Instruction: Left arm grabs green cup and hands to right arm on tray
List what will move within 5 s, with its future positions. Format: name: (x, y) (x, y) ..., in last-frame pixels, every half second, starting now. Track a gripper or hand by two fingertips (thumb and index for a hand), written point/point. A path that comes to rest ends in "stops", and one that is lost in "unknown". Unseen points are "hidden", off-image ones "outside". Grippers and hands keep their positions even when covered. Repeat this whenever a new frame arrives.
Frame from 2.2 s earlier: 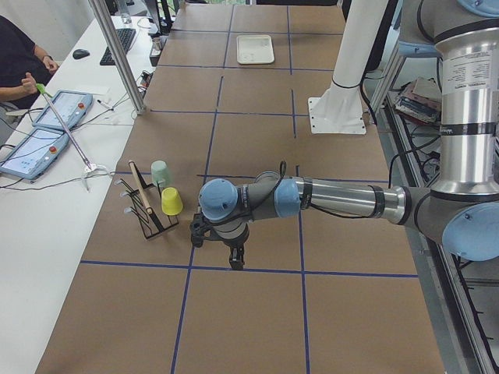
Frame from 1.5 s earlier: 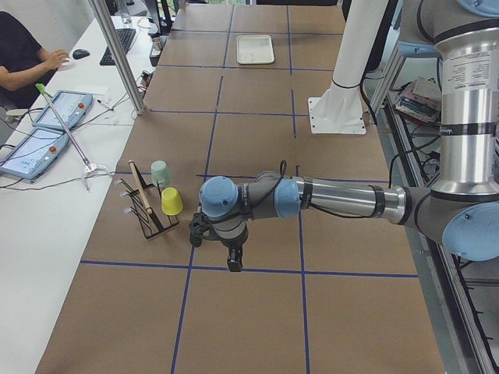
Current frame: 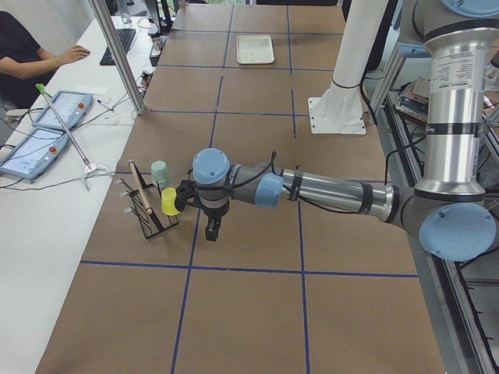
pale green cup: (161, 173) (161, 173) (161, 173) (161, 173) (161, 173) (161, 173) (163, 169) (182, 143) (201, 116) (217, 95) hidden
hand on the left: (80, 48)/(90, 52) (80, 48)/(90, 52) (80, 48)/(90, 52) (80, 48)/(90, 52) (79, 48)/(90, 52) (79, 47)/(90, 52) (77, 48)/(89, 53) (67, 59)/(75, 63) (57, 70)/(62, 73) (48, 79)/(51, 81) outside
robot's left gripper: (208, 223)/(214, 198) (188, 175)/(191, 154) (167, 164)/(168, 147) (161, 171)/(162, 156) (158, 175)/(159, 160) (160, 180)/(162, 166) (159, 174)/(160, 163) (160, 142)/(162, 131) (189, 118)/(188, 106) (227, 97)/(223, 85) (253, 72)/(247, 59)
robot's right gripper: (262, 2)/outside (262, 2)/outside (262, 3)/outside (262, 3)/outside (262, 3)/outside (262, 3)/outside (263, 3)/outside (263, 4)/outside (261, 11)/(257, 7) (257, 26)/(253, 23) (256, 30)/(255, 32)

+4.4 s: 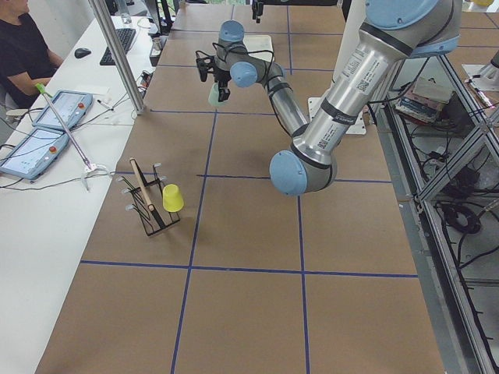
pale green cup: (217, 95) hidden hidden hidden (266, 34) (267, 34) (270, 33) (271, 32) stops
robot's left gripper: (220, 101)/(217, 89) (249, 76)/(243, 64) (261, 60)/(255, 47) (263, 54)/(255, 42) (266, 48)/(258, 36) (271, 44)/(262, 33) (273, 43)/(264, 32) (274, 42)/(265, 31) stops
robot's right gripper: (257, 24)/(253, 21) (256, 29)/(254, 30) (262, 25)/(263, 34) (266, 20)/(269, 34) (274, 14)/(278, 32) (270, 10)/(273, 30) (266, 9)/(268, 29) (265, 10)/(268, 31) (267, 11)/(270, 32) (270, 17)/(272, 34) (272, 26)/(273, 31)

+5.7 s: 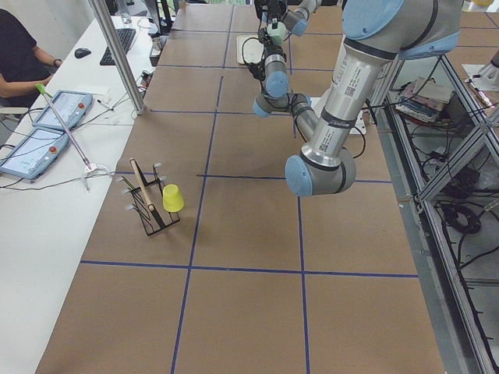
pale green cup: (276, 32) (273, 34) (268, 35) (256, 35) (247, 34) (248, 33) (249, 32) (250, 36) (251, 42) stops
robot's left gripper: (278, 44)/(265, 29) (275, 47)/(262, 32) (273, 54)/(261, 39) (269, 57)/(258, 41) (260, 69)/(251, 51) (249, 90)/(243, 71) (245, 94)/(240, 75) (245, 94)/(239, 75) (242, 96)/(237, 76) (238, 103)/(234, 84) (242, 122)/(243, 105)
robot's right gripper: (274, 29)/(274, 30) (274, 30)/(274, 31) (267, 32)/(267, 32) (252, 33)/(253, 34) (241, 31)/(241, 31) (243, 34)/(243, 34) (249, 38)/(249, 37) (250, 42)/(250, 42) (251, 47)/(251, 47) (252, 49)/(251, 44) (250, 28)/(249, 19)

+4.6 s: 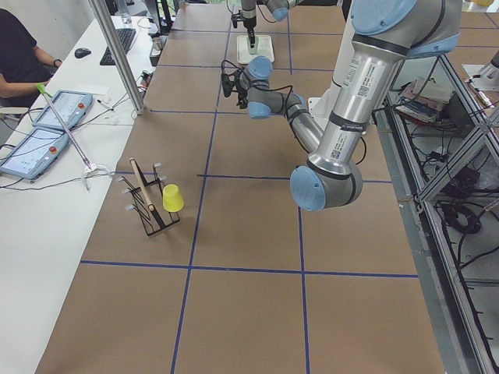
robot's left gripper: (238, 105)/(235, 85) (242, 125)/(244, 108) (235, 152)/(242, 136) (219, 191)/(231, 173) (233, 237)/(243, 213) (247, 243)/(255, 217) (252, 240)/(258, 213) (246, 242)/(253, 216) (248, 239)/(256, 213) (251, 238)/(258, 213) (240, 227)/(249, 203)
robot's right gripper: (252, 48)/(250, 42) (250, 25)/(249, 17) (251, 2)/outside outside (268, 0)/outside (267, 2)/outside (262, 4)/outside stops

